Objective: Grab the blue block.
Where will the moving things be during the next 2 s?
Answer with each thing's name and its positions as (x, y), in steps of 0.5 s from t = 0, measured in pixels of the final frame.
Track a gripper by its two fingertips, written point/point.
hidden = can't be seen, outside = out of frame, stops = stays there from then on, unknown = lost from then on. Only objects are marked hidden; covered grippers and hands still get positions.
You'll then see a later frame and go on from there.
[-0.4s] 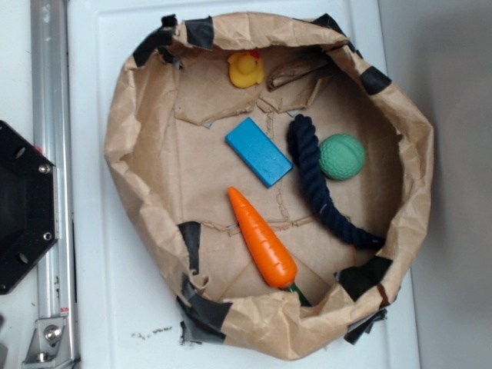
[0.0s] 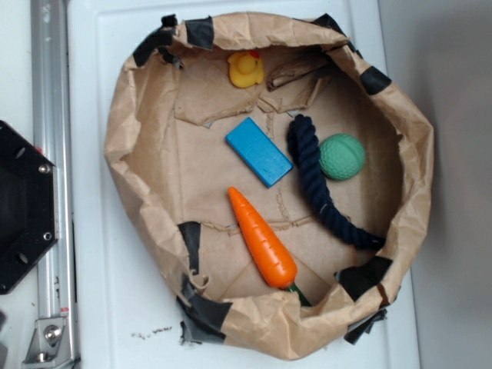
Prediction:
blue block: (259, 151) (259, 151) (259, 151) (260, 157) (260, 162)
robot's right gripper: outside (213, 73)/(199, 162) (289, 117)/(259, 179) (274, 142)/(242, 197) (277, 151)/(251, 194)

